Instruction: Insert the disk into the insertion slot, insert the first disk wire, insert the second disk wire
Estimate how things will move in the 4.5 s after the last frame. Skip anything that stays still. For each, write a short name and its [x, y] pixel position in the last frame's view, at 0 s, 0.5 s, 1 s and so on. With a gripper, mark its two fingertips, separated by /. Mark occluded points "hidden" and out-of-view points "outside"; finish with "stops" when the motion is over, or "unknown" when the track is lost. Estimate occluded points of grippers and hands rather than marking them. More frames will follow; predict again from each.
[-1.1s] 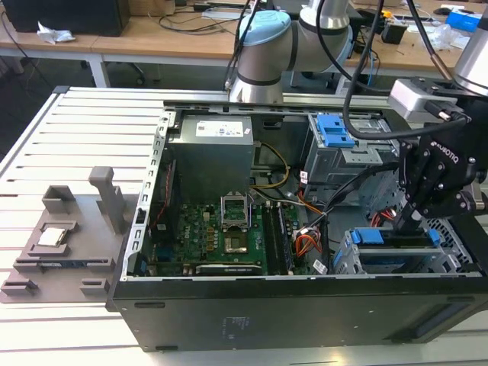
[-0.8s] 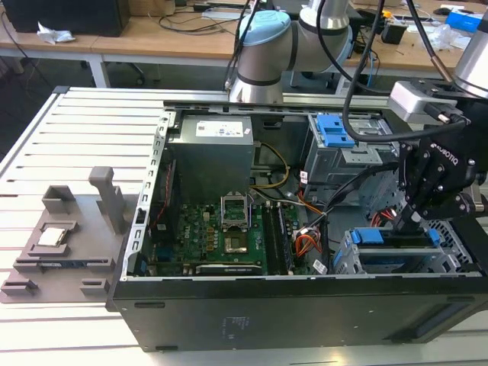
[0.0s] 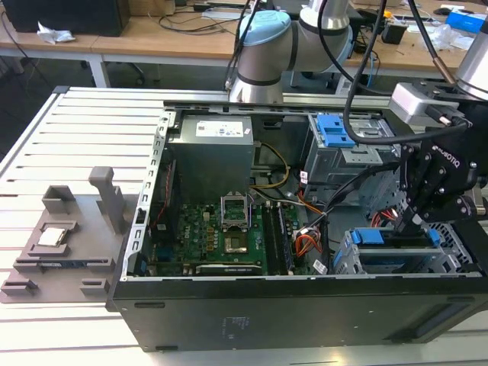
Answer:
gripper: [408, 229]/[408, 230] [405, 230]/[405, 230] [403, 230]/[403, 230] [402, 230]/[402, 230] [401, 230]/[401, 231] [402, 231]/[402, 232] [402, 231]/[403, 232] [408, 219]/[412, 223] [415, 214]/[415, 214] [417, 213]/[417, 213]

